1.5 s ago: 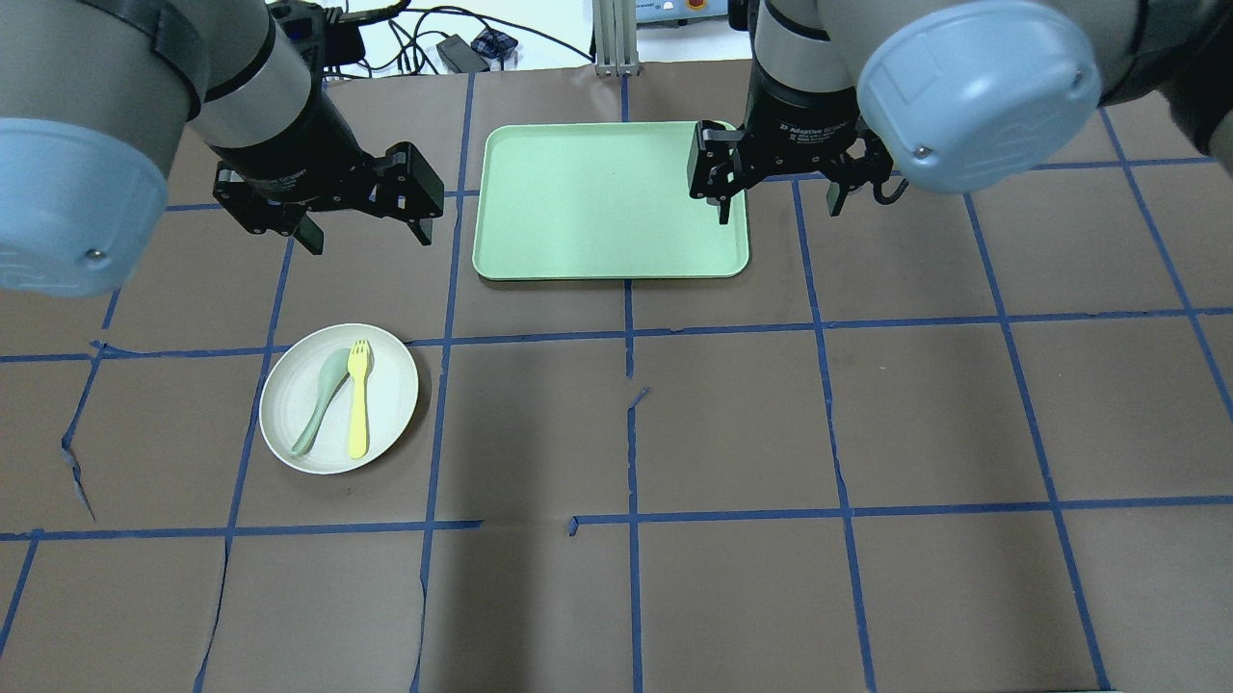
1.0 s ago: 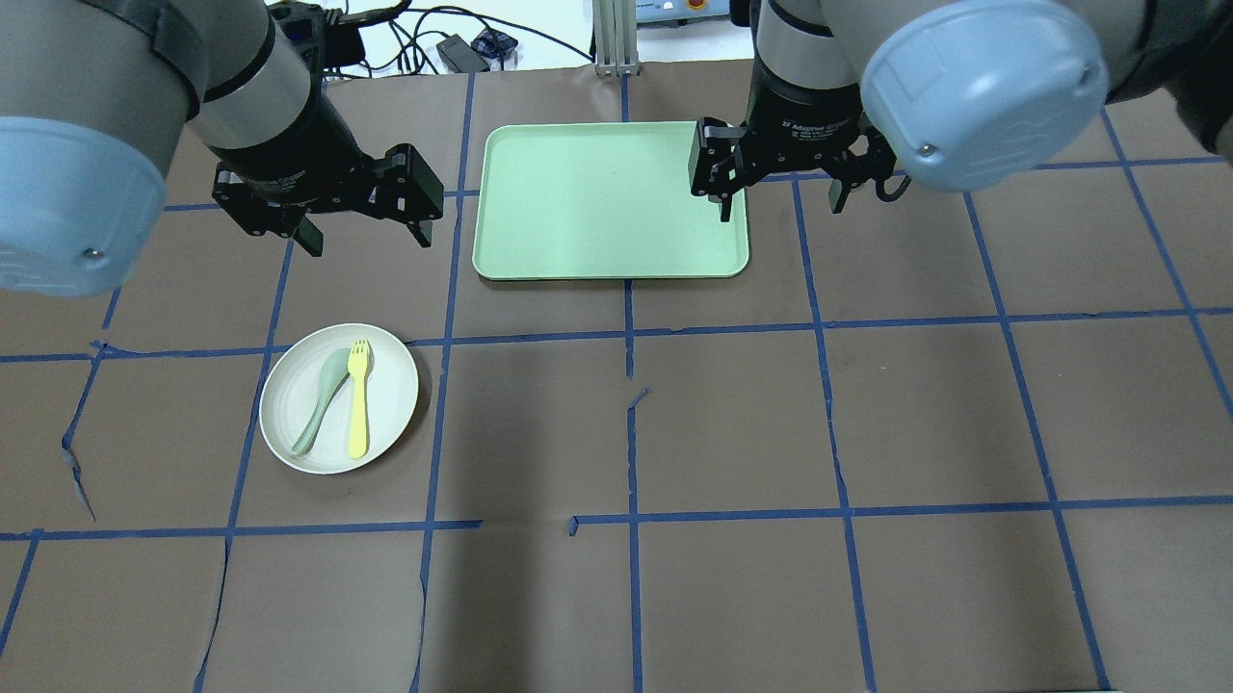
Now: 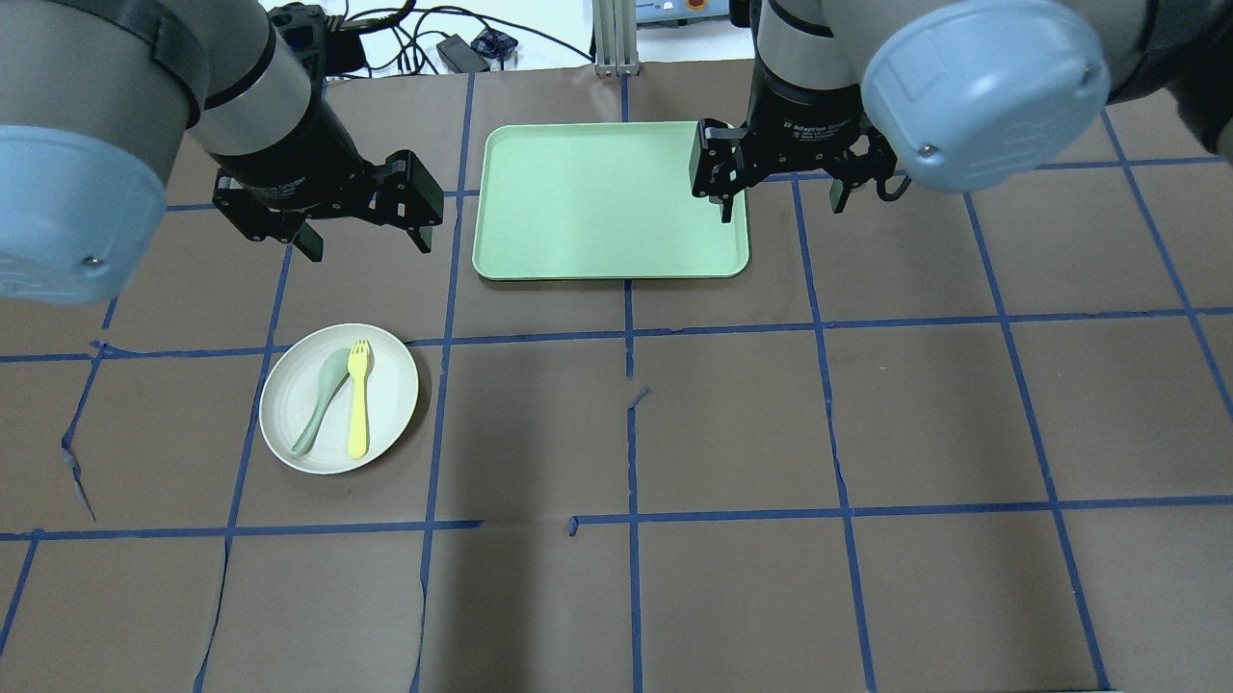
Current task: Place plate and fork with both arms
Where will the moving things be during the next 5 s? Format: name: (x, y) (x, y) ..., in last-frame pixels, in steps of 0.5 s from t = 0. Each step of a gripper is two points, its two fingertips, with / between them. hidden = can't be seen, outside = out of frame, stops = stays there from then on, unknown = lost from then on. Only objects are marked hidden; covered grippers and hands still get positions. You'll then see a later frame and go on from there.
robot's left gripper: (324, 252)/(424, 242) (324, 252)/(424, 243) (325, 253)/(424, 244) (325, 253)/(424, 244) (325, 254)/(424, 245) (327, 261)/(425, 253) (262, 296)/(350, 290) (213, 367)/(287, 359) (222, 405)/(280, 399) (245, 405)/(292, 398) (271, 401)/(275, 400)

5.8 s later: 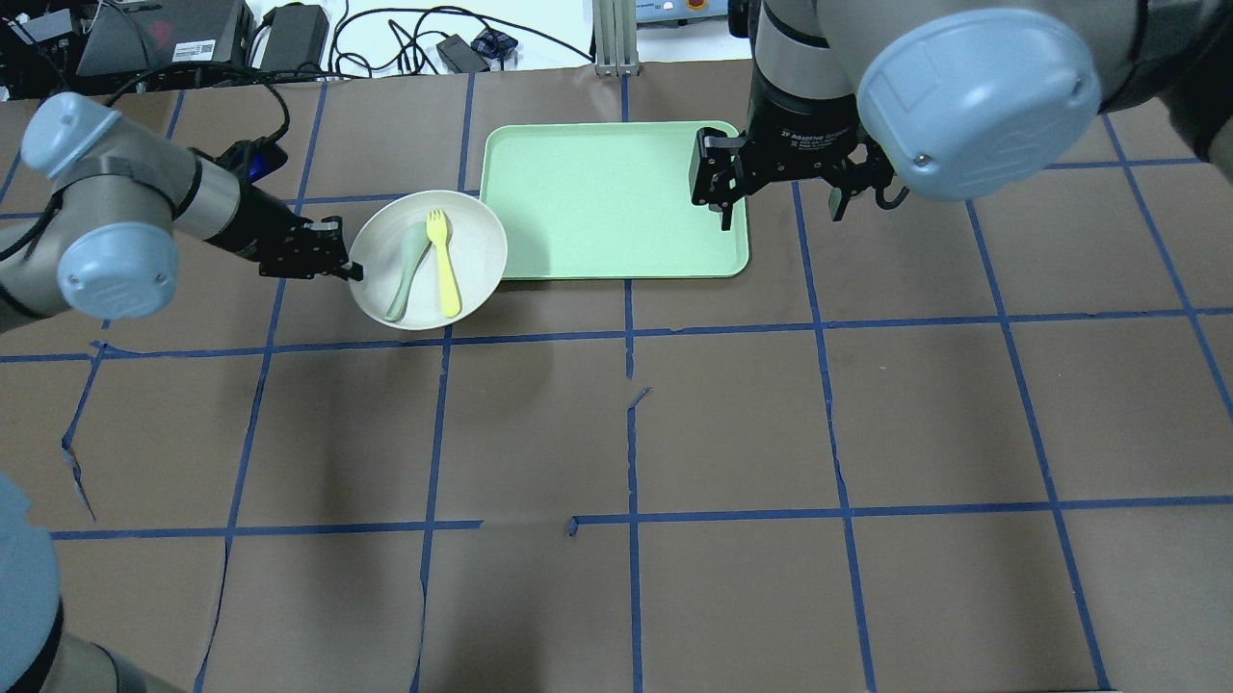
white round plate: (428, 260) (508, 228) (588, 195) (605, 189) stops
yellow plastic fork: (443, 262) (521, 231) (598, 201) (615, 194) stops
pale green spoon: (408, 268) (489, 234) (569, 201) (586, 194) stops
robot's left gripper: (353, 277)/(356, 276) (472, 203)/(474, 202) (532, 195)/(536, 193) (519, 200)/(538, 194) (428, 179)/(490, 166) (369, 165)/(455, 159) (348, 239)/(444, 233) (342, 258)/(439, 252) stops
robot's right gripper: (729, 220)/(829, 213) (729, 220)/(829, 212) (729, 219)/(829, 212) (729, 220)/(829, 212) (729, 220)/(829, 213) (729, 220)/(829, 213) (728, 217)/(827, 210) (708, 204)/(801, 198) (643, 182)/(718, 181) (609, 174)/(668, 171) (604, 193)/(649, 191)

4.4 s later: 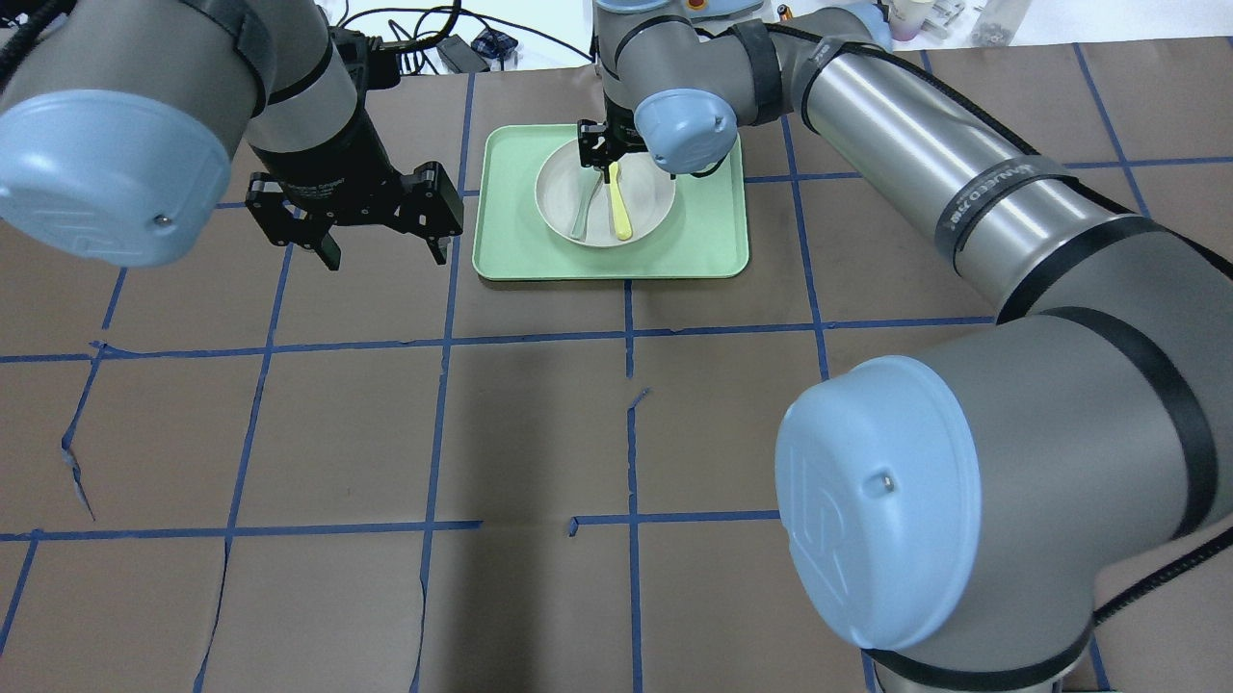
yellow plastic fork: (615, 194) (615, 194) (615, 194) (615, 194) (618, 191) (634, 179) (677, 178) (702, 199) stops
robot's right gripper: (612, 173)/(672, 171) (604, 189)/(651, 187) (603, 204)/(644, 202) (606, 210)/(640, 209) (615, 212)/(632, 212) (623, 194)/(637, 193) (688, 191)/(703, 190) (699, 219)/(714, 218) (696, 202)/(744, 201) (756, 159)/(842, 158) (805, 208)/(906, 203)

